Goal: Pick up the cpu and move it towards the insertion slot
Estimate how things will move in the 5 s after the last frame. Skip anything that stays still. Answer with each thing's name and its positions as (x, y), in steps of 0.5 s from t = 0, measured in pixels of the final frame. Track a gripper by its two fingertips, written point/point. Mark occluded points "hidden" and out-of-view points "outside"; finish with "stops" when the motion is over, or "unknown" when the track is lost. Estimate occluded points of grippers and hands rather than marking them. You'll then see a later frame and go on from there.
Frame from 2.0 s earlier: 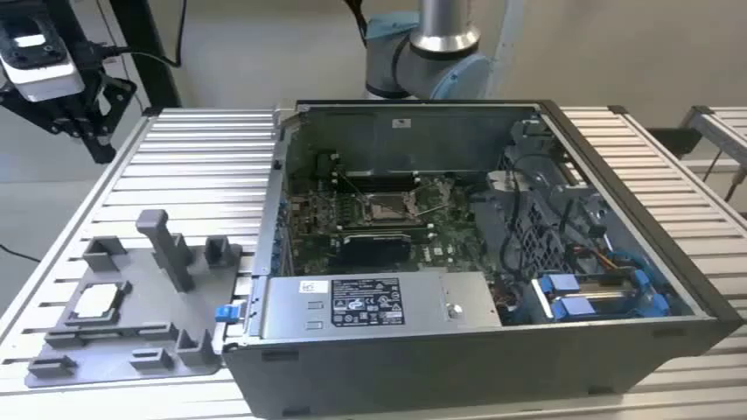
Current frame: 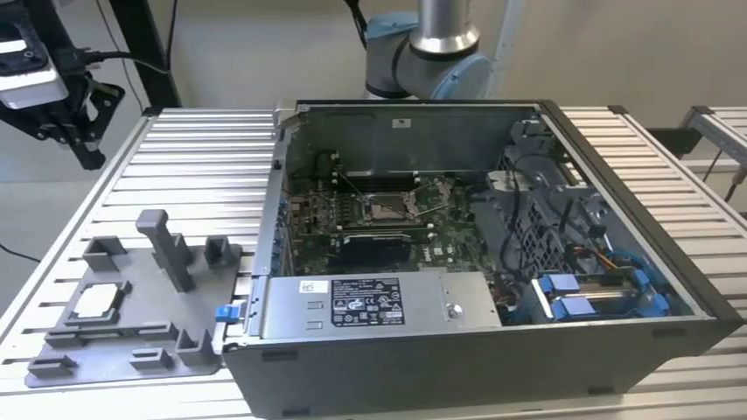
gripper: (105, 163)/(105, 163) (96, 168)/(96, 168) (88, 174)/(88, 174) (82, 177)/(82, 177) (74, 182)/(74, 182) (68, 187)/(68, 187) (63, 191)/(63, 191) (61, 193)/(61, 193) stops

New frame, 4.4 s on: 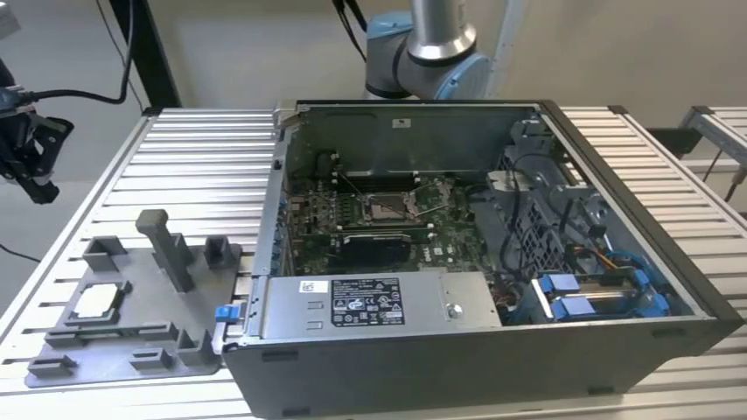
gripper: (57, 196)/(57, 196) (57, 196)/(57, 196) (57, 196)/(57, 196) (65, 194)/(44, 195) (92, 186)/(7, 189) (92, 186)/(7, 189) (92, 186)/(7, 189) (92, 187)/(7, 190) (95, 192)/(11, 195) (99, 198)/(16, 201) (100, 207)/(17, 210)

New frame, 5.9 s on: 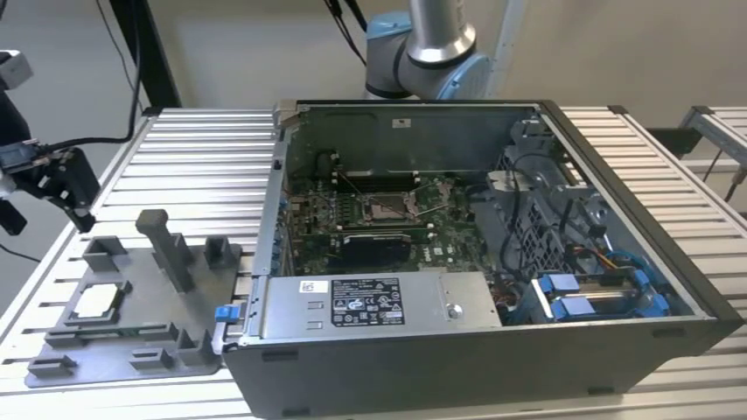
gripper: (101, 221)/(18, 224) (103, 227)/(21, 230) (104, 233)/(24, 237) (107, 239)/(26, 243) (109, 246)/(29, 250) (111, 252)/(32, 256) (113, 258)/(35, 262) (116, 263)/(39, 268) (119, 268)/(43, 272) (121, 271)/(46, 275) (124, 275)/(49, 279)

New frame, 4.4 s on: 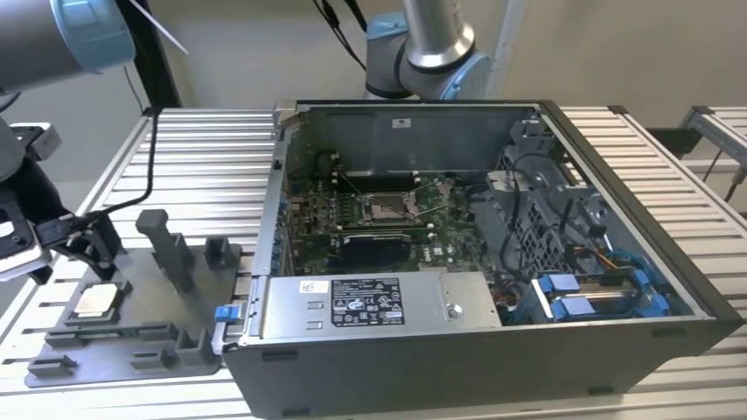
gripper: (121, 270)/(46, 275) (123, 274)/(49, 279) (125, 276)/(51, 281) (126, 278)/(53, 283) (128, 281)/(56, 285) (130, 284)/(58, 288) (132, 286)/(60, 290) stops

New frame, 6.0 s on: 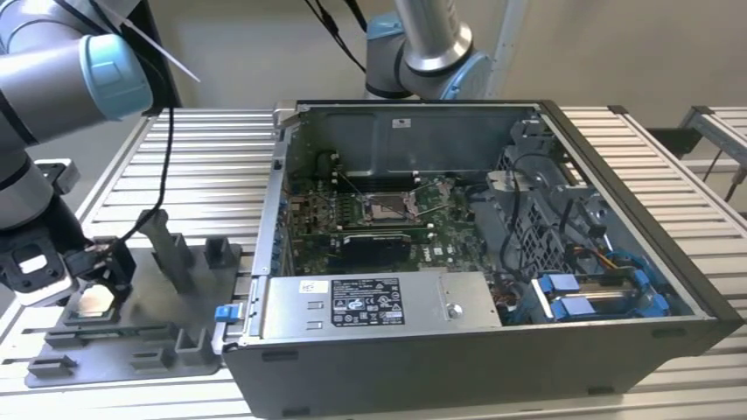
square silver CPU chip: (97, 300) (97, 300) (96, 300) (96, 300) (95, 300) (94, 300) (93, 300) (93, 300) (93, 300) (85, 291) (75, 282)
gripper: (135, 292)/(65, 297) (136, 292)/(66, 298) (136, 293)/(66, 299) (135, 293)/(65, 299) (134, 293)/(65, 298) (134, 292)/(64, 298) (104, 300)/(104, 300) (104, 300)/(104, 300) (104, 300)/(104, 300) (97, 292)/(97, 292) (89, 282)/(89, 282)

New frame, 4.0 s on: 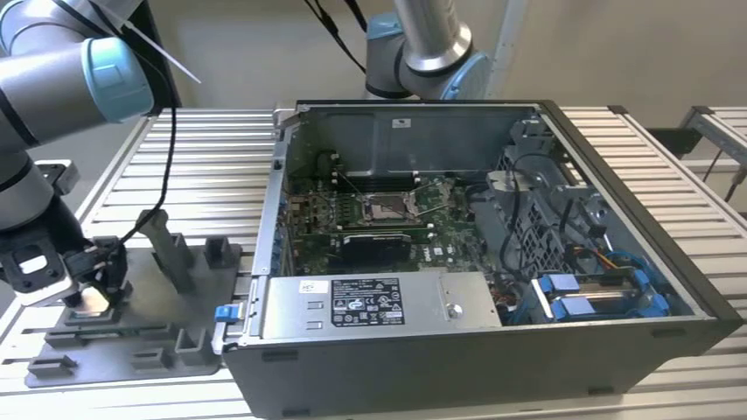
square silver CPU chip: (93, 300) (85, 291) (75, 282) (65, 271) (55, 260) (45, 250) (33, 236) (21, 222) (9, 208) (6, 201) (3, 194)
gripper: (104, 300)/(104, 300) (97, 292)/(97, 292) (89, 282)/(89, 282) (80, 271)/(80, 271) (71, 260)/(71, 260) (60, 248)/(60, 248) (50, 234)/(50, 234) (38, 220)/(38, 220) (25, 205)/(25, 205) (11, 188)/(11, 188) (8, 184)/(8, 184)

